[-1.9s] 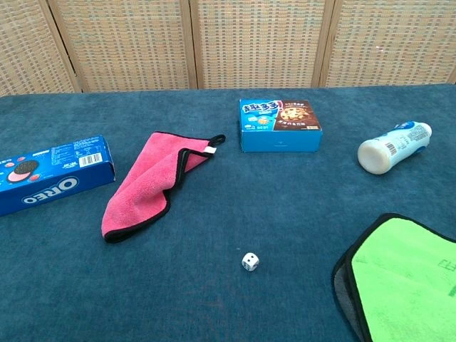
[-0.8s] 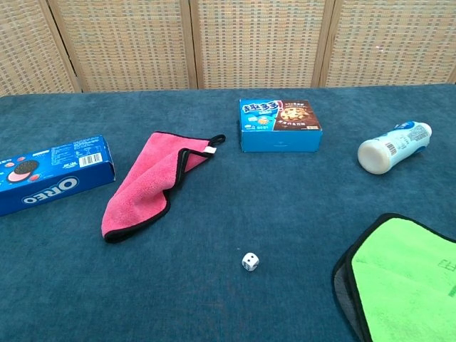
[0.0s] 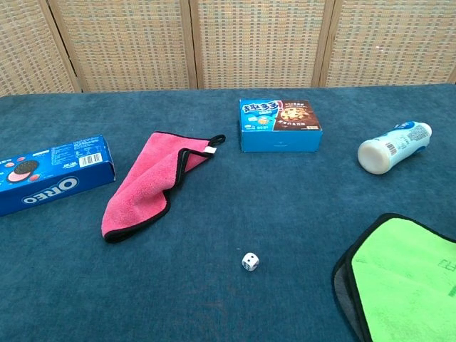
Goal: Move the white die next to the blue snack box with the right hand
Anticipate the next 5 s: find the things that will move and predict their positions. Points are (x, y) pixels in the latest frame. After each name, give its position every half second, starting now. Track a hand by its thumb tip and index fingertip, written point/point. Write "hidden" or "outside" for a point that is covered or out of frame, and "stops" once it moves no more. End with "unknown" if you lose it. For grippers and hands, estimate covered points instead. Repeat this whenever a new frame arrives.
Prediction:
right robot hand: outside (403, 145)/(372, 62) (333, 143)/(298, 68) (278, 171)/(238, 86) (249, 193)/(209, 120) (243, 225)/(212, 172) (239, 240)/(214, 195) (238, 256)/(216, 216) (235, 265)/(214, 228) (237, 270)/(219, 237) (241, 273)/(225, 245)

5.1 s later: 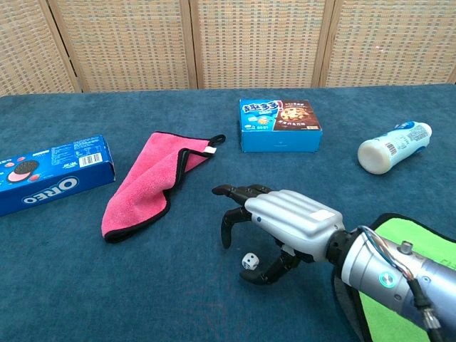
white die: (250, 261) (250, 261) (250, 261) (250, 261) (250, 261) (250, 258) (251, 253) (263, 206) (286, 145) (317, 123) (306, 173)
right robot hand: (242, 274)/(227, 247) (249, 271)/(235, 246) (250, 276)/(236, 250) (251, 273)/(240, 251) (250, 270)/(241, 252) (251, 268)/(246, 253) (252, 262)/(247, 248) (264, 215)/(259, 200) (286, 152)/(281, 138) (316, 130)/(312, 115) (321, 134)/(305, 112)

